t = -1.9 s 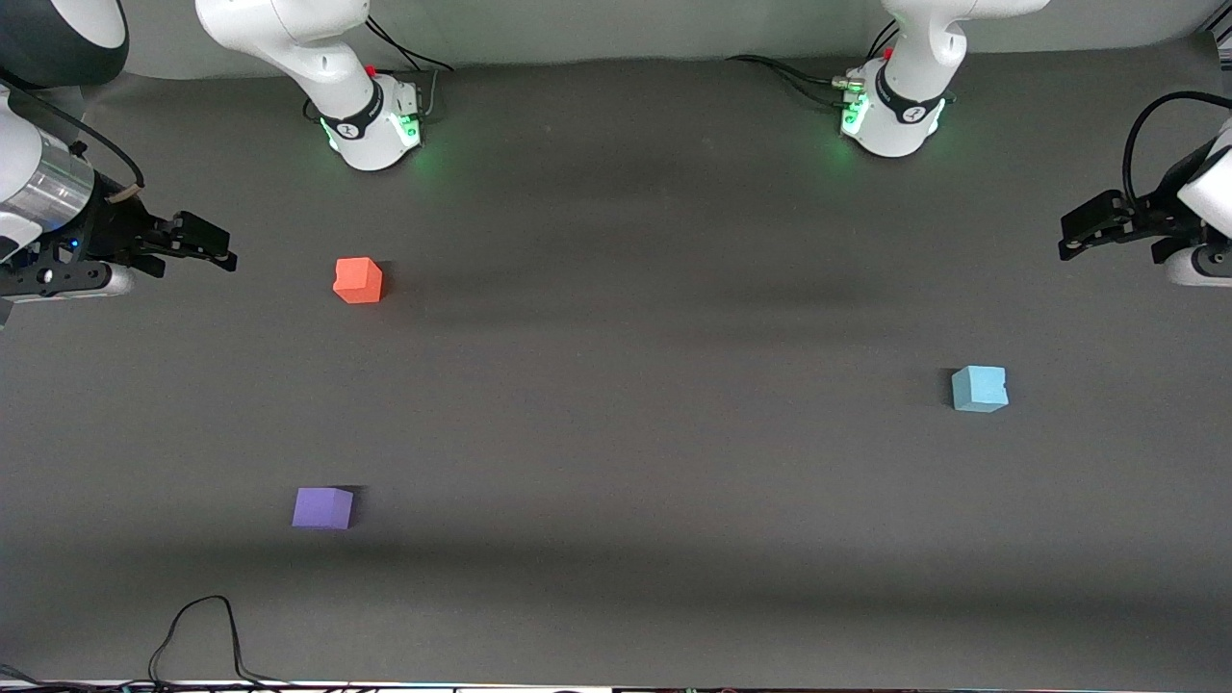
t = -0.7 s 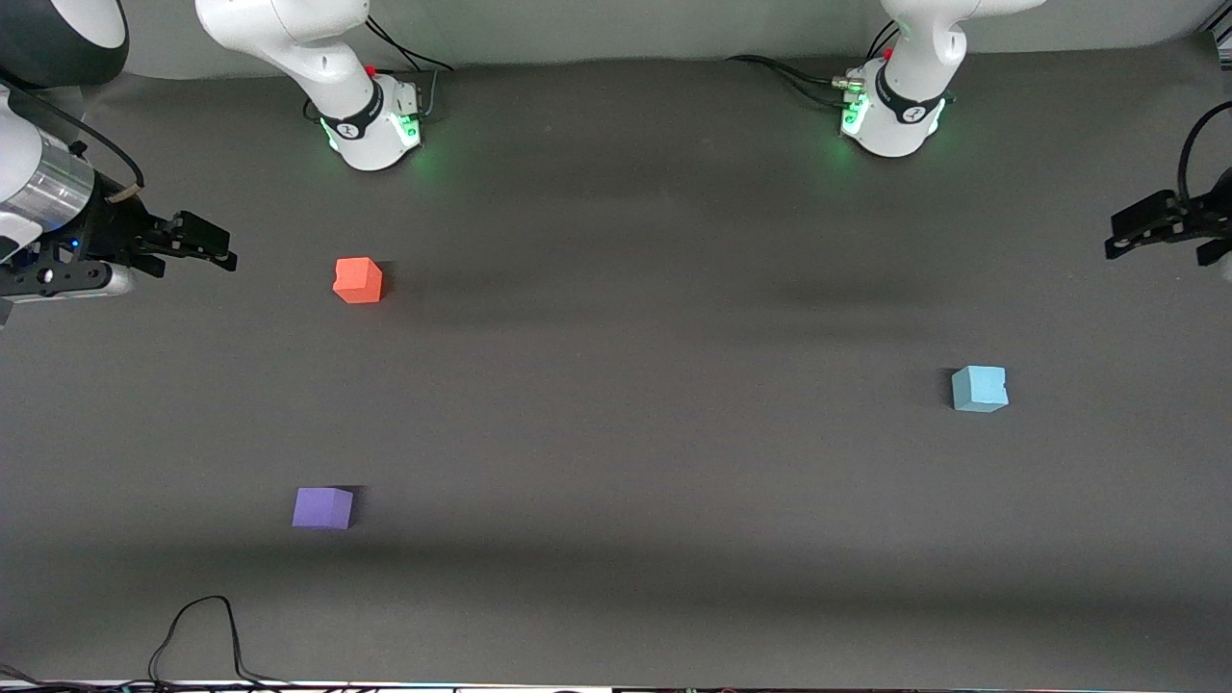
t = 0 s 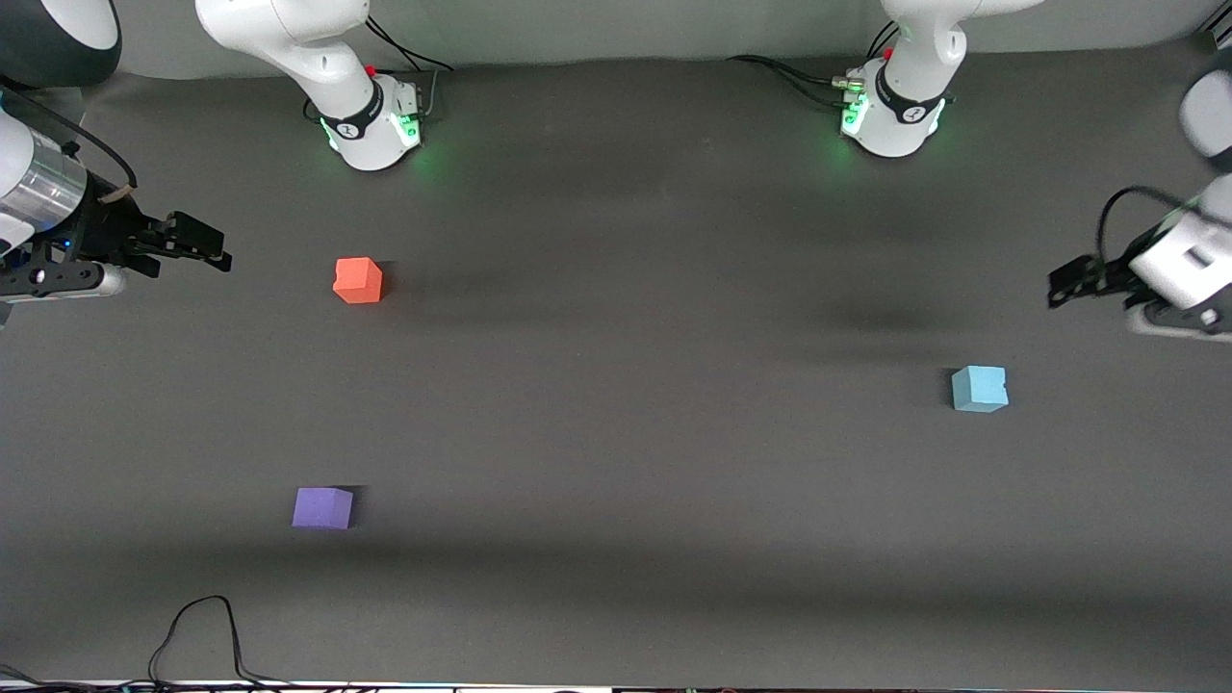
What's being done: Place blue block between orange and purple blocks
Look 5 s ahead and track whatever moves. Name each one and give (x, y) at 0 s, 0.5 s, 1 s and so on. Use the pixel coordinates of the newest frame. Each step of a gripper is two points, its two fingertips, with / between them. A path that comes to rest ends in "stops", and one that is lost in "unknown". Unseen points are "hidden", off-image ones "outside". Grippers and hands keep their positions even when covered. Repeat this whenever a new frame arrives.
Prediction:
light blue block: (980, 389) (980, 389) (980, 389) (993, 387) (1007, 385) (989, 350) hidden hidden hidden hidden (583, 339)
robot's left gripper: (1056, 300)/(1127, 306) (987, 367)/(1045, 373) (958, 394)/(1013, 401) (965, 397)/(998, 402) (987, 397)/(1019, 401) (996, 360)/(1032, 360) (740, 339)/(773, 331) (581, 346)/(610, 341) (569, 347)/(595, 345) (560, 352)/(611, 346) (691, 379)/(755, 370)
robot's right gripper: (161, 270)/(226, 265) (158, 270)/(223, 265) (157, 270)/(223, 265) (158, 271)/(224, 265) (160, 271)/(225, 265) (161, 271)/(226, 265) (162, 271)/(227, 266) (163, 272)/(228, 266) (171, 275)/(234, 270) (192, 279)/(255, 272) (237, 278)/(301, 267)

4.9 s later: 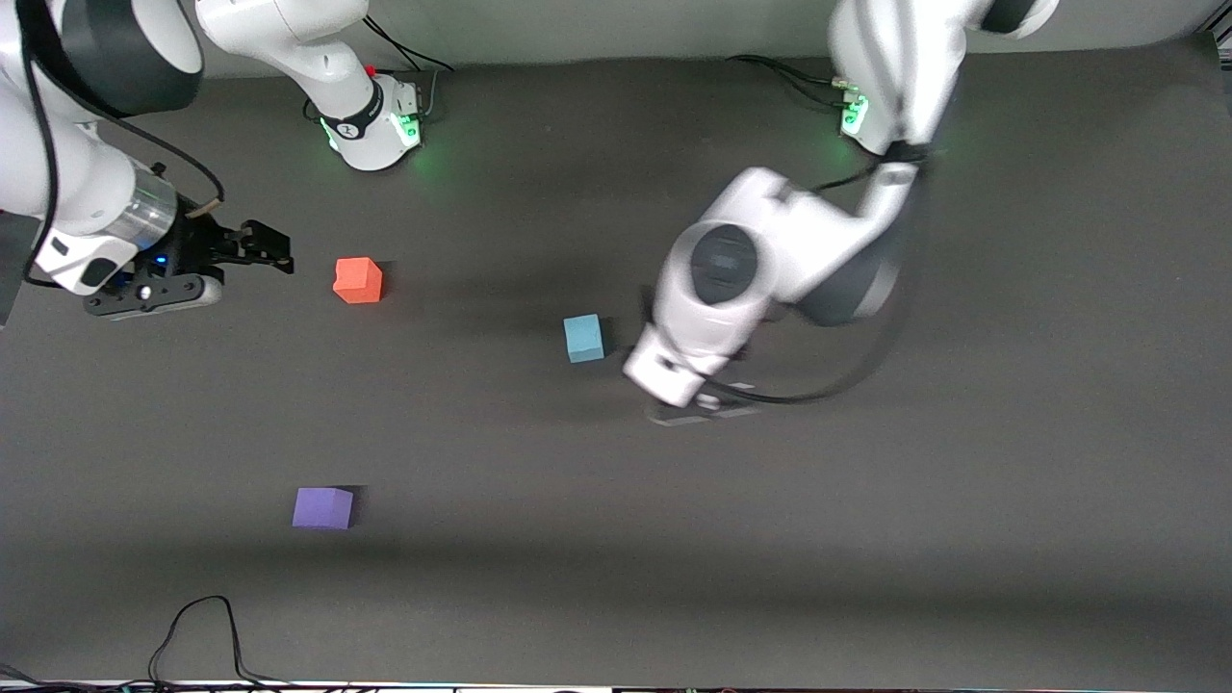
light blue block: (583, 339) (583, 339) (583, 339) (583, 339) (583, 339) (583, 339) hidden hidden hidden (238, 330) (217, 346)
robot's left gripper: (654, 375)/(716, 365) (904, 358)/(973, 357) (1041, 310)/(1116, 312) (1058, 266)/(1140, 269) stops
robot's right gripper: (226, 278)/(290, 267) (395, 255)/(458, 249) (536, 245)/(594, 240) (538, 294)/(591, 290) (546, 328)/(595, 324) (552, 342)/(594, 340) (549, 357)/(578, 357) (485, 323)/(523, 321) (362, 312)/(404, 308) (230, 329)/(271, 326) (195, 341)/(232, 339)

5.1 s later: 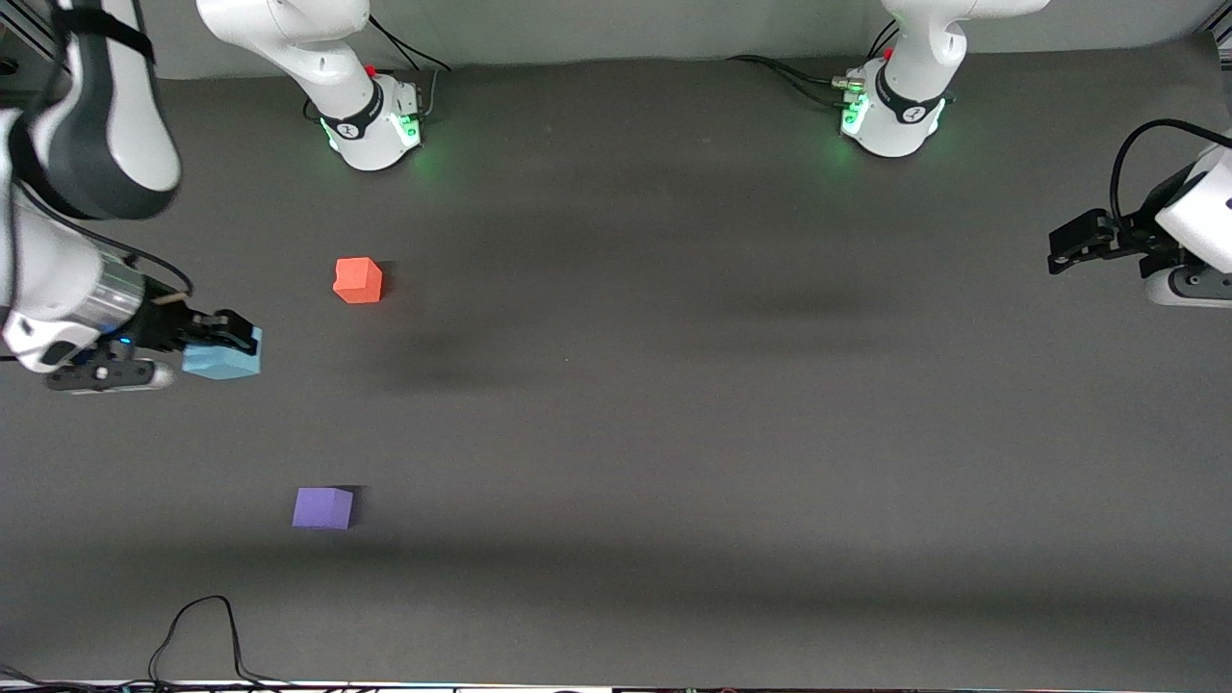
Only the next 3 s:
light blue block: (223, 352) (279, 381) (306, 388) (333, 396) stops
robot's right gripper: (218, 351)/(253, 348) (271, 378)/(302, 378) (313, 398)/(340, 399) (325, 397)/(353, 398) (325, 395)/(365, 396) (289, 385)/(339, 385) (175, 310)/(234, 308)

